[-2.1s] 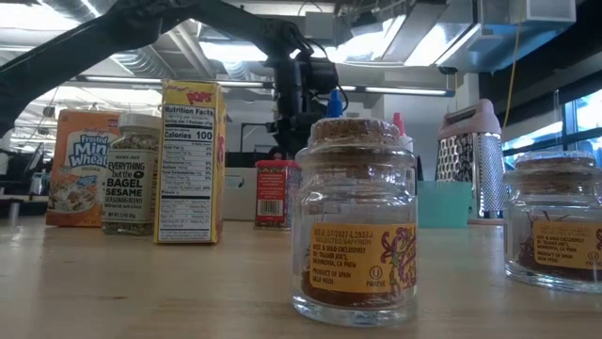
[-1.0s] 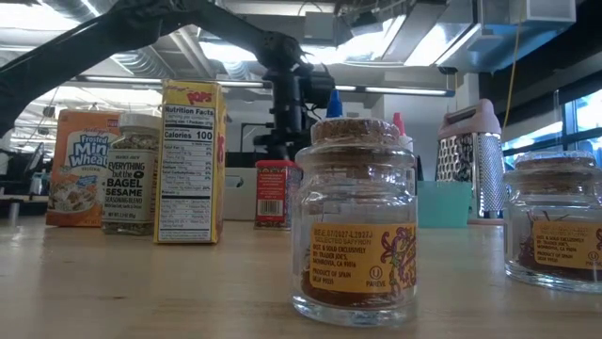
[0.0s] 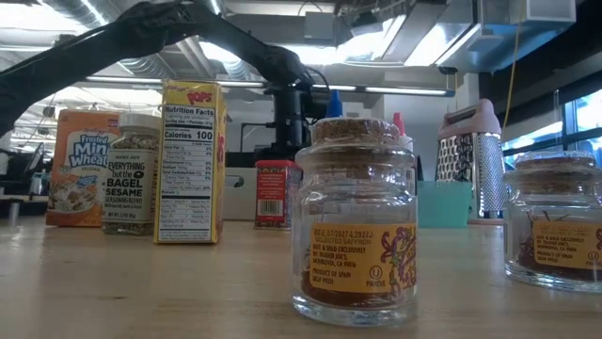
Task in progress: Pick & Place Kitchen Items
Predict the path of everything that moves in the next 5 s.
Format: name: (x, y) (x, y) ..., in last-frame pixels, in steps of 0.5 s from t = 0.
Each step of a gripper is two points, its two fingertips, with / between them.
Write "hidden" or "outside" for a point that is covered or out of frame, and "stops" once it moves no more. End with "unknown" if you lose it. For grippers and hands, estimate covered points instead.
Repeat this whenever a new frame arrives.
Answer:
robot's left gripper: (286, 191)/(295, 192) (286, 192)/(298, 193) (286, 178)/(299, 178) (282, 148)/(293, 147) (258, 72)/(266, 67) (236, 4)/outside outside outside outside outside outside

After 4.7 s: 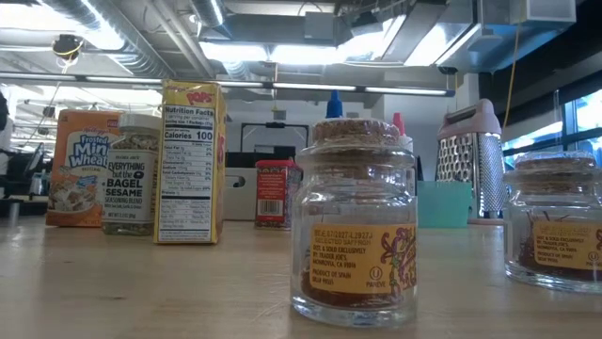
small blue cereal box: hidden hidden hidden hidden (591, 45) (553, 65) (489, 99) (426, 132) (418, 153) (413, 160) (408, 167)
robot's right gripper: outside outside outside outside outside (459, 11)/(456, 16) (429, 83)/(425, 84) (420, 124)/(417, 125) (412, 143)/(410, 143) (402, 146)/(400, 146) (401, 155)/(399, 155)

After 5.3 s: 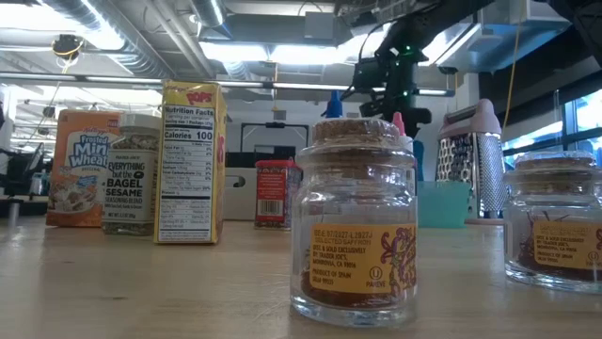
small blue cereal box: (405, 171) (408, 183) (405, 187) stops
robot's left gripper: outside outside outside outside outside outside outside (270, 38)/(228, 43) (295, 116)/(249, 124) (297, 143)/(250, 148) (326, 134)/(282, 145)
robot's right gripper: (398, 161)/(396, 161) (400, 173)/(397, 172) (398, 173)/(394, 170) (392, 147)/(390, 145) (391, 100)/(390, 103) (408, 27)/(403, 41) outside outside outside outside outside

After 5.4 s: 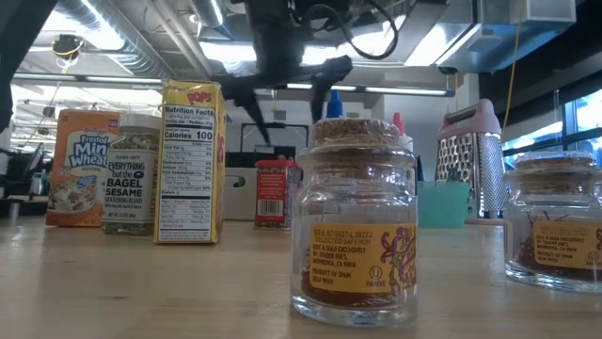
red spice tin: (275, 194) (275, 194) (275, 194) (272, 194) (271, 194) (274, 194) (275, 187) (258, 149) (236, 114) (232, 116) (232, 126)
robot's left gripper: (315, 138)/(270, 147) (302, 149)/(254, 154) (300, 165)/(252, 168) (295, 181)/(247, 183) (299, 186)/(252, 190) (295, 186)/(257, 189) (292, 183)/(258, 185) (277, 144)/(244, 140) (248, 110)/(218, 103) (231, 106)/(216, 100) (237, 119)/(229, 111)

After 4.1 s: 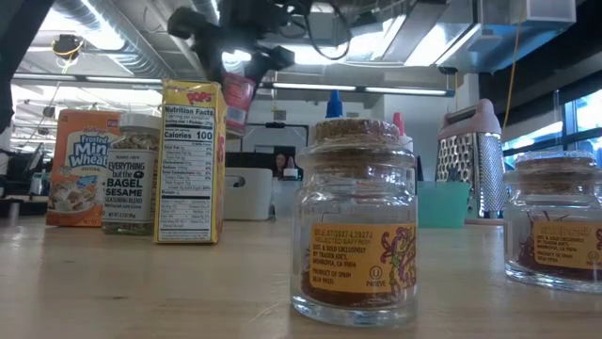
red spice tin: (232, 109) (232, 118) (232, 127) (229, 148) (232, 158) (233, 165) (231, 167) (226, 167) (229, 169) (233, 172) (237, 171)
robot's left gripper: (244, 105)/(216, 99) (232, 108)/(218, 101) (238, 123)/(230, 115) (229, 146)/(223, 138) (230, 161)/(225, 154) (235, 165)/(231, 160) (233, 165)/(228, 160) (222, 163)/(216, 159) (230, 165)/(225, 162) (239, 174)/(234, 171) (243, 170)/(237, 167)

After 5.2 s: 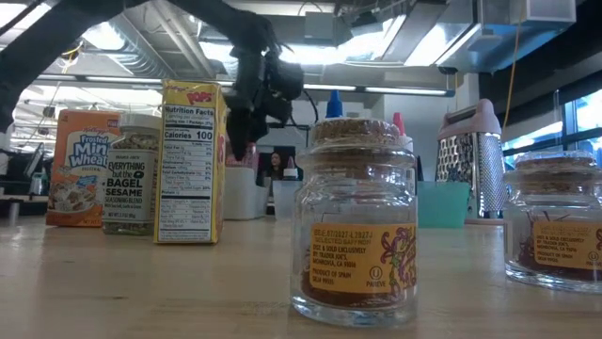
red spice tin: (238, 170) (238, 174) (238, 177) (238, 181) (241, 185) (242, 186) (242, 187) (242, 188) stops
robot's left gripper: (245, 161)/(239, 158) (250, 150)/(244, 146) (239, 161)/(232, 158) (241, 177)/(235, 174) (248, 178)/(242, 176) (249, 178)/(243, 176) (250, 177)/(243, 177) (250, 177)/(243, 177) (255, 177)/(247, 177) (257, 164)/(248, 163) (246, 114)/(237, 110)

